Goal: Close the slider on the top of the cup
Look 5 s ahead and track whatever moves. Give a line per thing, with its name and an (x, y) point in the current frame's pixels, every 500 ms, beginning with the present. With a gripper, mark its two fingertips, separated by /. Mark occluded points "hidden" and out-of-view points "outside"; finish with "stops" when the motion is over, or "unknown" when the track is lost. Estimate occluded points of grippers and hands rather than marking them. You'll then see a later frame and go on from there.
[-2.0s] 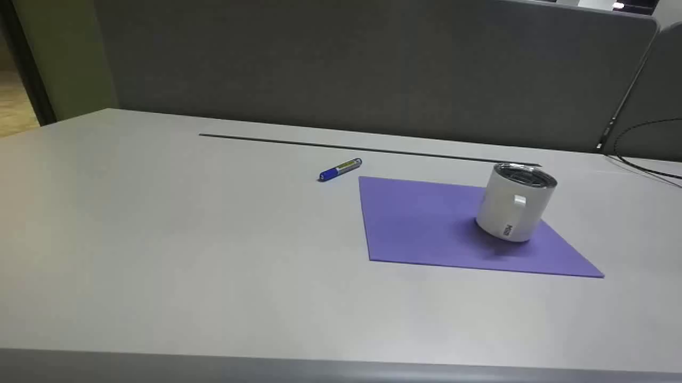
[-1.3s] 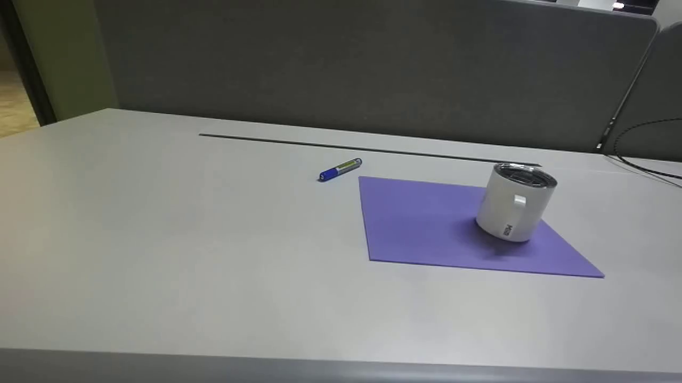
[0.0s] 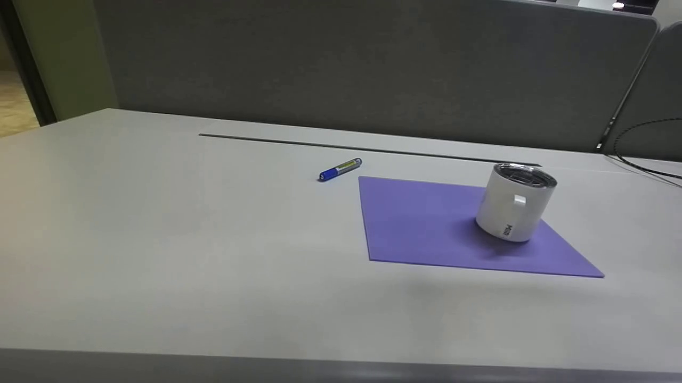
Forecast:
black robot gripper: outside outside outside (562, 90)/(565, 89) (547, 133)/(551, 132) (549, 146)/(552, 145) (545, 171)/(549, 170) (535, 172)/(538, 171) (518, 171)/(522, 170) (502, 169)/(507, 168) (512, 160)/(516, 160)

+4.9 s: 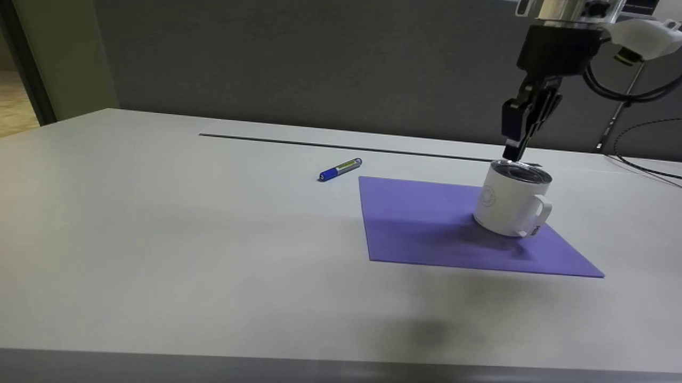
black robot gripper: (509, 160)/(514, 160) (526, 164)/(532, 164) (540, 166)/(545, 167) (534, 166)/(539, 167) (527, 166)/(531, 167) (518, 166)/(522, 168) (509, 167)/(513, 168) (508, 170)/(513, 171) (514, 175)/(518, 175) (518, 177)/(522, 178) (522, 176)/(527, 177)

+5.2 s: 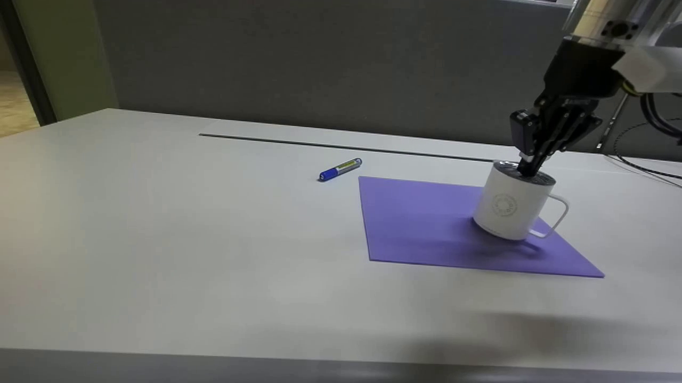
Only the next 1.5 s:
black robot gripper: (523, 174)/(529, 176) (517, 171)/(522, 171) (521, 149)/(527, 151) (550, 122)/(567, 126)

